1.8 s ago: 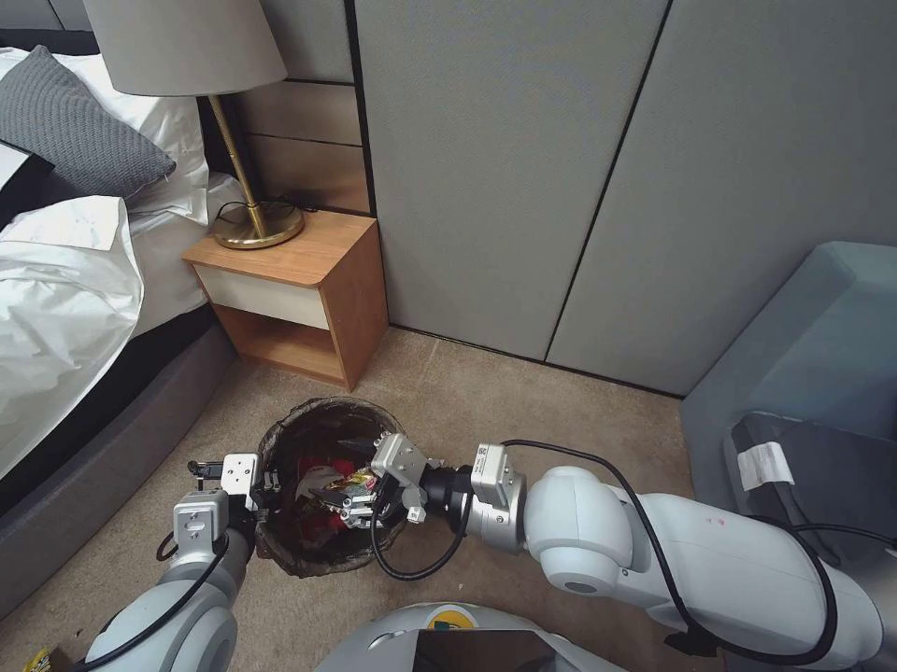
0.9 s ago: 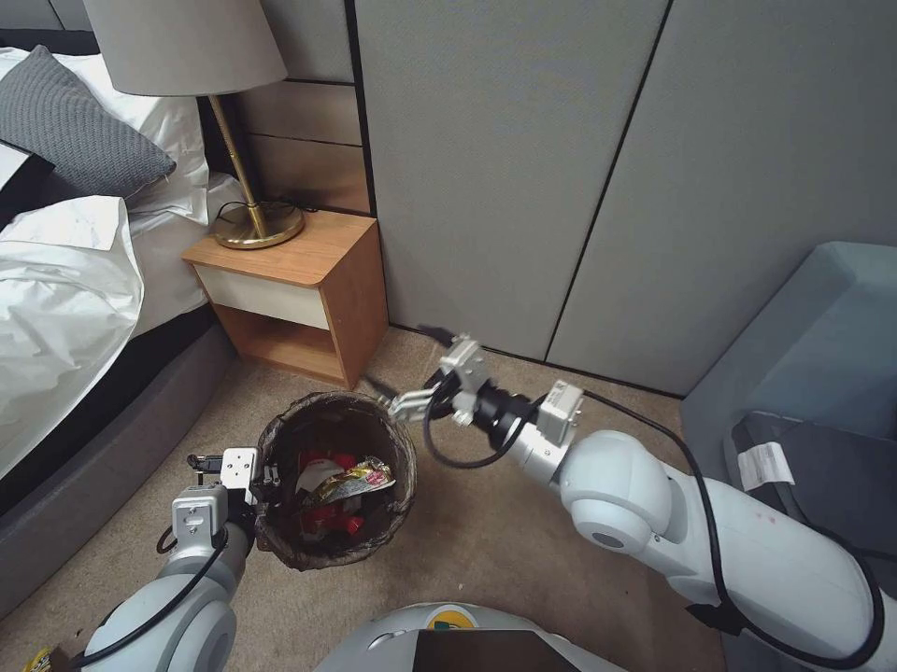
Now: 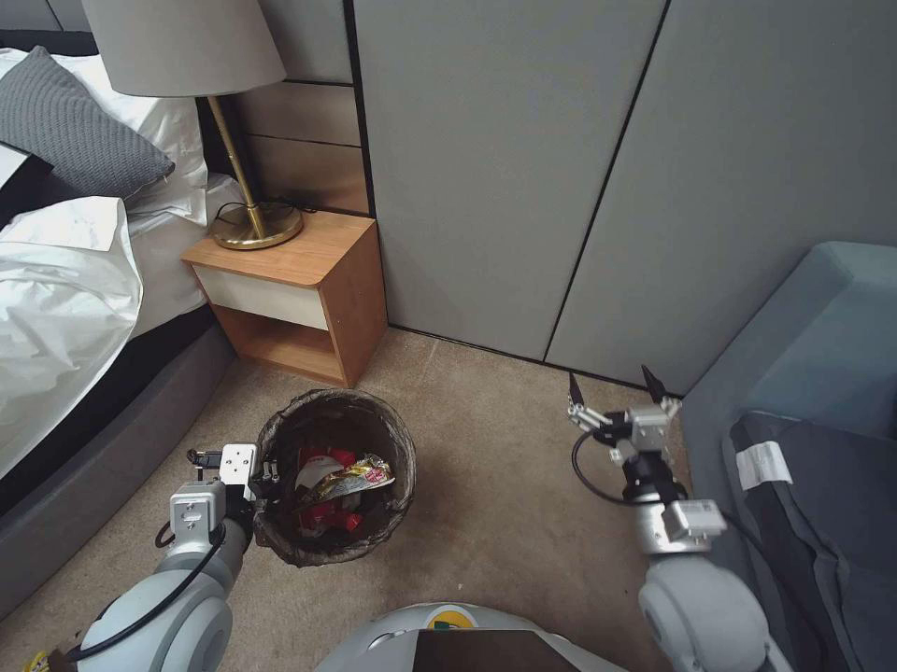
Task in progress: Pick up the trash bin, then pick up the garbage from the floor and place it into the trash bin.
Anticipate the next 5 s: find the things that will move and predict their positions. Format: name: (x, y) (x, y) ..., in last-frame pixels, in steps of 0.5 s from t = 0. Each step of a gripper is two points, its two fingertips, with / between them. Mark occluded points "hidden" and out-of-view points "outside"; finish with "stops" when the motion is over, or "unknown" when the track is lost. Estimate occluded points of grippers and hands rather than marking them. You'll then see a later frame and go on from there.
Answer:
plastic bottle with green label: hidden hidden hidden hidden hidden hidden hidden (413, 455) (438, 454) (457, 455) (473, 457)
yellow snack wrapper: (41, 665) (41, 664) (54, 653) (93, 612) (137, 567) hidden hidden hidden hidden hidden hidden
robot's right gripper: (642, 370)/(573, 375) (656, 388)/(581, 389) (651, 386)/(578, 388) (646, 387)/(573, 391) (642, 389)/(571, 392) (640, 389)/(569, 393) stops

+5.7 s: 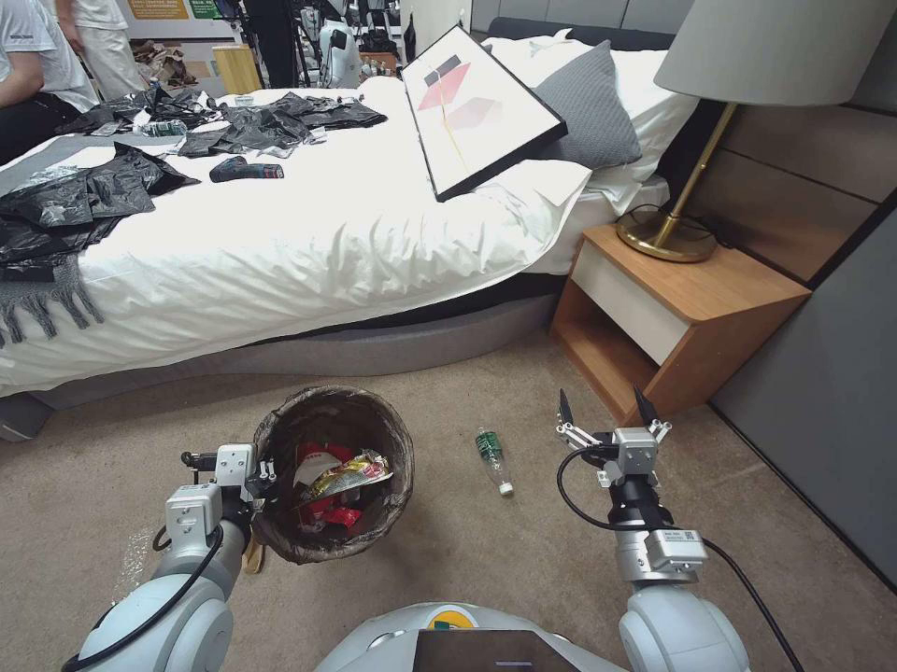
robot's right gripper: (633, 391)/(563, 393) (612, 359)/(552, 365) (549, 369)/(505, 383) (524, 398)/(487, 411) (517, 416)/(481, 429) (510, 426)/(474, 439) (503, 432)/(468, 445) (503, 443)/(468, 457) (505, 446)/(471, 459) (503, 448)/(474, 459) (496, 450)/(484, 454)

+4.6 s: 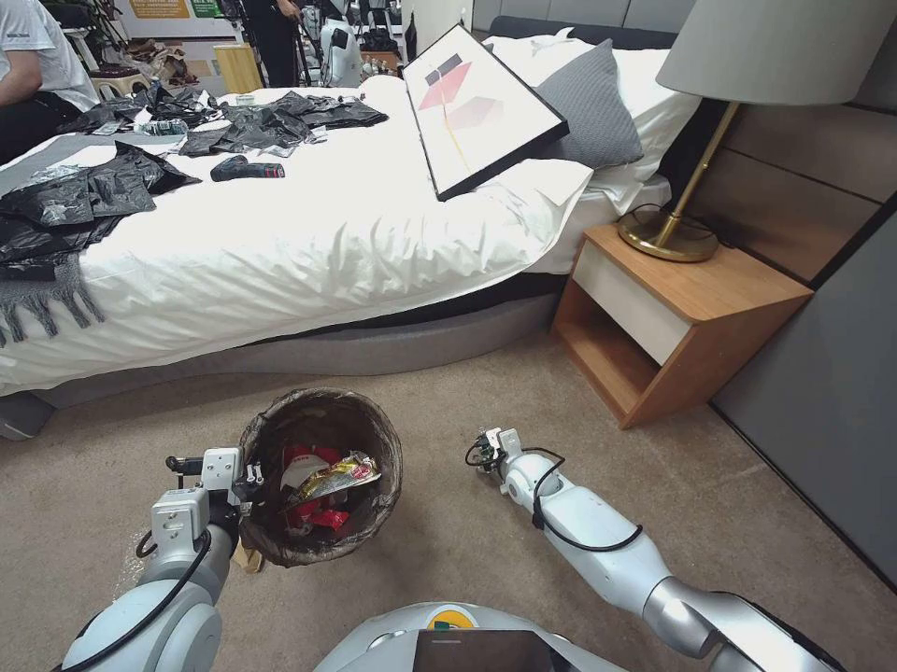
plastic bottle with green label: (493, 459) (497, 449) (501, 399) (469, 332) (405, 328) (339, 385) (325, 429) (333, 450) (317, 486) (310, 508) (315, 513)
robot's right gripper: (501, 448)/(475, 457) (496, 449)/(485, 453) (510, 385)/(498, 388) (468, 316)/(454, 320) (395, 315)/(381, 325) (324, 393)/(309, 411) (319, 433)/(304, 452) (329, 434)/(306, 462) (350, 408)/(302, 464) (377, 354)/(326, 401) (505, 289)/(448, 319)

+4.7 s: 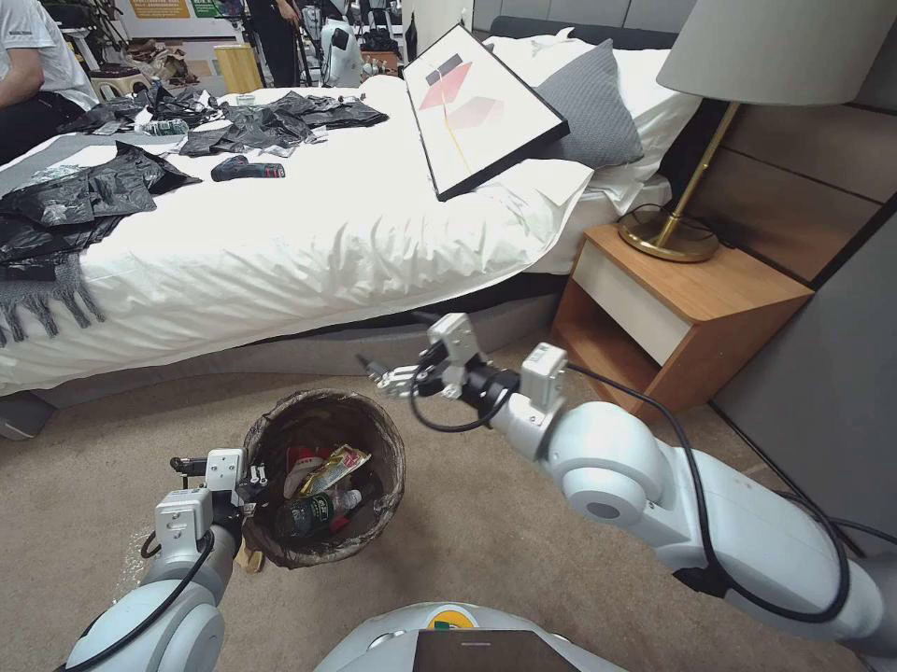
yellow snack wrapper: hidden hidden hidden hidden (388, 428) (407, 427) (437, 427) (464, 429) (479, 431) (486, 432) (493, 433)
robot's right gripper: (416, 319)/(364, 359) (566, 292)/(505, 315) (657, 357)/(585, 364) (657, 358)/(582, 362) (650, 363)/(575, 367) (651, 366)/(577, 370) (651, 368)/(577, 372) (649, 369)/(575, 373) (648, 369)/(575, 373) (653, 369)/(580, 371) (659, 370)/(585, 370)

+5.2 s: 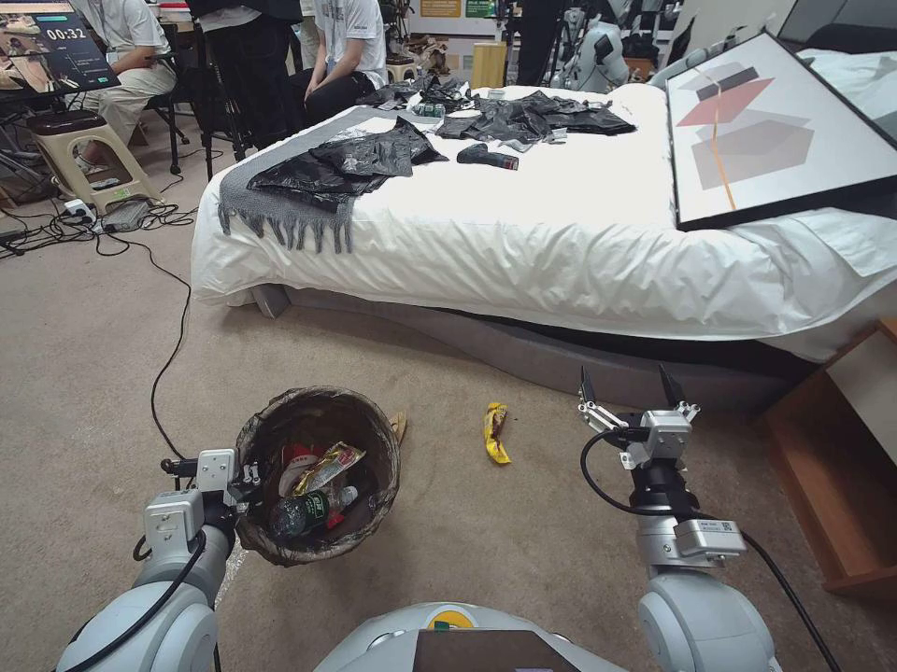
robot's left gripper: (253, 446)/(255, 446) (254, 446)/(256, 446) (254, 447)/(256, 447) (254, 447)/(256, 447) (254, 446)/(256, 446) (254, 446)/(256, 446) (251, 444)/(253, 444) (246, 441)/(248, 441) (234, 441)/(237, 441) (236, 443)/(238, 443) (242, 441)/(244, 441)
robot's right gripper: (660, 370)/(586, 370) (659, 370)/(585, 370) (654, 370)/(581, 370) (651, 369)/(579, 370) (650, 370)/(578, 371) (649, 370)/(577, 371) (648, 366)/(576, 367) (599, 349)/(539, 356) (539, 363)/(493, 372) (516, 393)/(475, 398) (515, 411)/(475, 413)

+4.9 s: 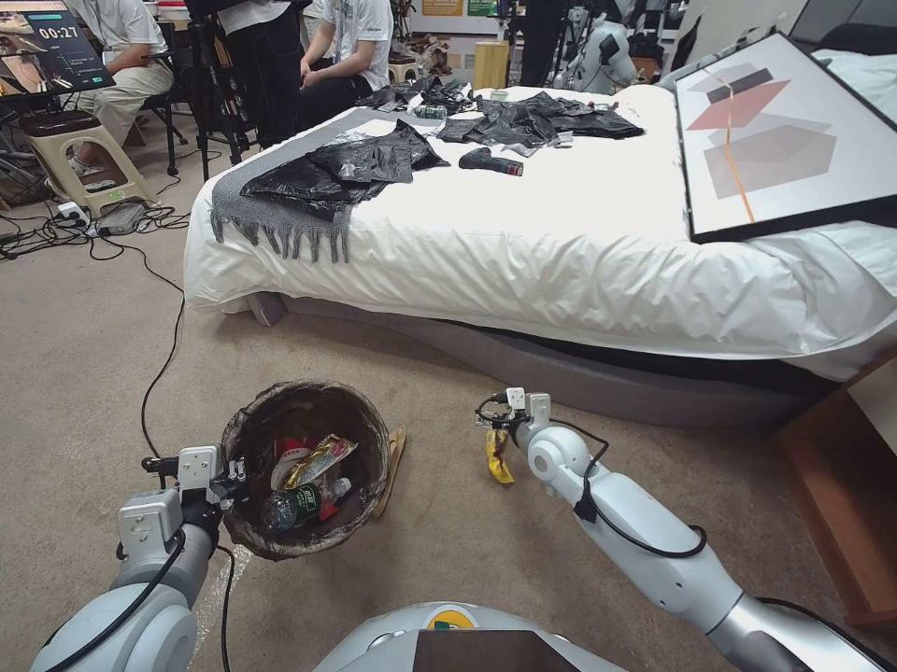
yellow snack wrapper: (499, 451) (499, 451) (499, 451) (499, 451) (499, 451) (499, 451) (500, 446) (502, 441) (514, 356) (468, 311) (405, 304)
robot's right gripper: (515, 409)/(476, 411) (500, 419)/(462, 419) (503, 431)/(465, 429) (510, 438)/(472, 435) (518, 445)/(480, 442) (512, 447)/(481, 445) (501, 448)/(492, 448) (495, 433)/(495, 433) (507, 366)/(507, 366) (474, 311)/(473, 311) (402, 315)/(402, 315)

